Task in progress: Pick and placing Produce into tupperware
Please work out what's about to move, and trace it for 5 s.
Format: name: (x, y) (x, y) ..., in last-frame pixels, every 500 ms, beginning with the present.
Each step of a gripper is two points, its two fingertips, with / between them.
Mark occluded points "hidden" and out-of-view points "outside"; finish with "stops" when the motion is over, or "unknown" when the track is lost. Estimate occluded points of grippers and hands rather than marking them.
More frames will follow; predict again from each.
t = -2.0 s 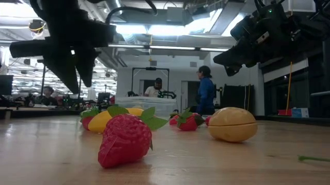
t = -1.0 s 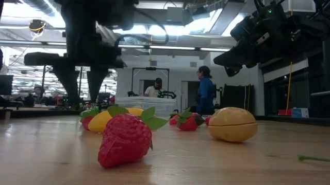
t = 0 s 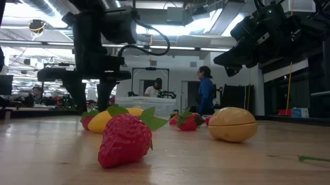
green toy pea pod: (94, 116) (86, 116) (86, 115) (91, 93) (96, 71) (102, 49) (99, 49) (112, 48) (145, 54) (146, 68) (148, 82)
robot's left gripper: (102, 115)/(86, 118) (94, 124)/(80, 126) (96, 123)/(89, 124) (106, 97)/(102, 97) (115, 54)/(113, 51) (110, 52)/(106, 48) (109, 51)/(104, 45) (123, 49)/(118, 44) (152, 56)/(152, 53) (155, 76)/(158, 75) (151, 84)/(153, 85)

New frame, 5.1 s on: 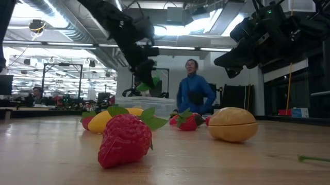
green toy pea pod: (148, 84) (148, 93) (148, 102) (149, 108) (151, 110) stops
robot's left gripper: (151, 88)/(153, 88) (154, 97)/(155, 98) (149, 104)/(151, 104) (149, 105)/(151, 105) (148, 109)/(150, 109) (147, 109)/(151, 109) (141, 102)/(144, 102) (145, 71)/(148, 68) (126, 51)/(125, 44) (106, 37)/(99, 27) (90, 33)/(79, 24)
robot's right gripper: (215, 62)/(214, 63) (215, 63)/(214, 64) (215, 63)/(214, 63) (215, 62)/(214, 63) (214, 62)/(214, 62) (214, 62)/(214, 62) (214, 62)/(214, 62) (217, 57)/(216, 58) (216, 53)/(215, 54) (205, 27)/(204, 28) (204, 21)/(204, 23)

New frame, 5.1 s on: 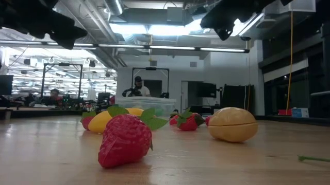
red toy dragon fruit: (186, 120) (186, 120) (186, 120) (186, 120) (186, 120) (186, 120) (186, 120) (185, 119) (183, 117) (181, 114) (175, 85)
robot's left gripper: (86, 33)/(74, 24) (80, 39)/(68, 31) (79, 44)/(67, 37) stops
robot's right gripper: (201, 26)/(200, 28) (188, 60)/(187, 68) (181, 86)/(182, 89) (180, 100)/(184, 101) (182, 112)/(186, 112) (184, 120)/(189, 119) (186, 128)/(190, 126) (177, 125)/(182, 124) (176, 123)/(177, 123) (174, 121)/(175, 122) (165, 89)/(166, 90)

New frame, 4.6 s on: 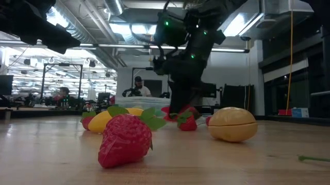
red toy dragon fruit: (180, 114) (173, 78) (187, 51) (199, 46) (211, 47) (212, 49) (198, 59) (180, 71) (161, 83) (149, 95) (148, 101)
robot's right gripper: (171, 117)/(172, 117) (165, 78)/(166, 79) (179, 51)/(180, 52) (191, 41)/(191, 43) (207, 40)/(206, 42) (205, 43)/(205, 45) (195, 55)/(195, 56) (157, 66)/(158, 66) (146, 77)/(146, 77) (144, 95)/(144, 95) (146, 100)/(145, 100)

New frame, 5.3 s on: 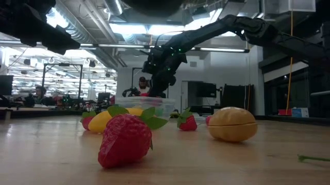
red toy dragon fruit: (148, 100) (147, 100) (147, 101) (147, 109) stops
robot's left gripper: (79, 46)/(68, 39) (79, 46)/(68, 39) (79, 46)/(68, 39) (79, 46)/(68, 39) (82, 46)/(72, 40) (83, 43)/(73, 36) (80, 36)/(68, 27) (80, 36)/(67, 24) (92, 36)/(82, 24) (112, 46)/(105, 39) (115, 62)/(111, 56)
robot's right gripper: (147, 100)/(146, 101) (142, 97)/(142, 98) (143, 99)/(144, 100) (143, 88)/(144, 89) (145, 61)/(145, 61) (141, 41)/(141, 41) (127, 38)/(127, 38) (121, 35)/(121, 35) (176, 19)/(176, 20) (199, 26)/(199, 27) (198, 29)/(198, 30)

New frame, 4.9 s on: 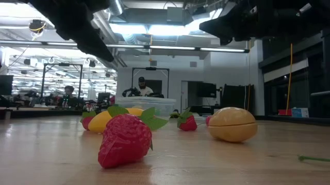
yellow toy banana: (122, 121) (122, 121) (122, 121) (123, 120) (124, 120) (123, 120) (122, 121) (122, 121) (122, 120) (123, 120) (128, 114)
robot's left gripper: (113, 60)/(108, 54) (126, 64)/(122, 58) (128, 82)/(126, 78) (127, 93)/(127, 91) (128, 110)/(128, 109) (136, 91)/(136, 87) (144, 85)/(145, 80) (120, 97)/(120, 97) (121, 129)/(121, 133) (122, 136)/(123, 141) (122, 136)/(122, 139)
robot's right gripper: (199, 28)/(199, 28) (200, 27)/(200, 27) (202, 27)/(201, 28) (205, 33)/(204, 34) (205, 35)/(204, 36) (206, 37)/(205, 38) (208, 36)/(207, 37) stops

